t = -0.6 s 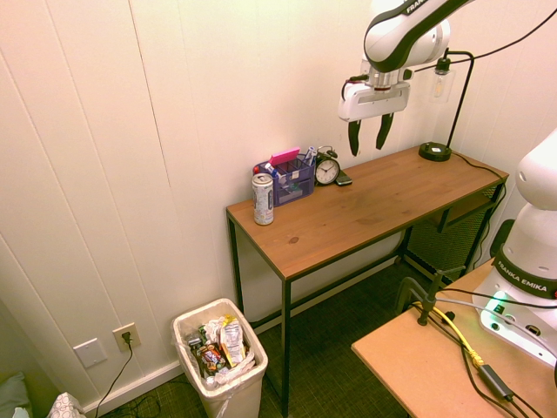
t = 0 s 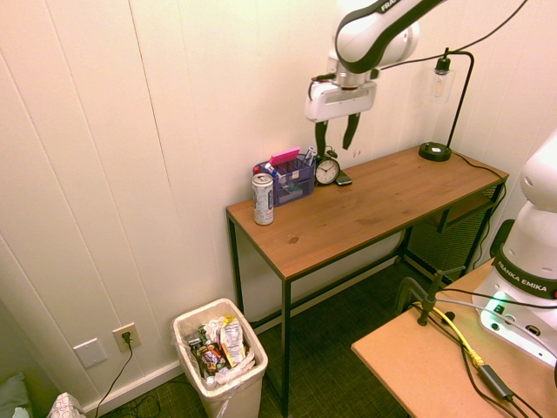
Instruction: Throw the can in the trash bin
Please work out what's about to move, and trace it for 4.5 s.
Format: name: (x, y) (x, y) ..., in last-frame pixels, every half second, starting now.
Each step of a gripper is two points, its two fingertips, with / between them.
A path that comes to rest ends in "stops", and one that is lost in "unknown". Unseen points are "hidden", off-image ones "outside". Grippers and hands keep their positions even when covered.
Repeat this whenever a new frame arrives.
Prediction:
tall silver drink can: (263, 199) (263, 199) (263, 199) (263, 199) (264, 199) (264, 199) (243, 207) (210, 219) (199, 231) (198, 238)
robot gripper: (322, 155)/(345, 149) (299, 169)/(321, 161) (275, 182)/(298, 173) (253, 195)/(276, 184) (255, 195)/(275, 184) (256, 195)/(274, 184) (234, 203)/(250, 190) (200, 215)/(216, 200) (187, 223)/(204, 209) (185, 227)/(204, 212)

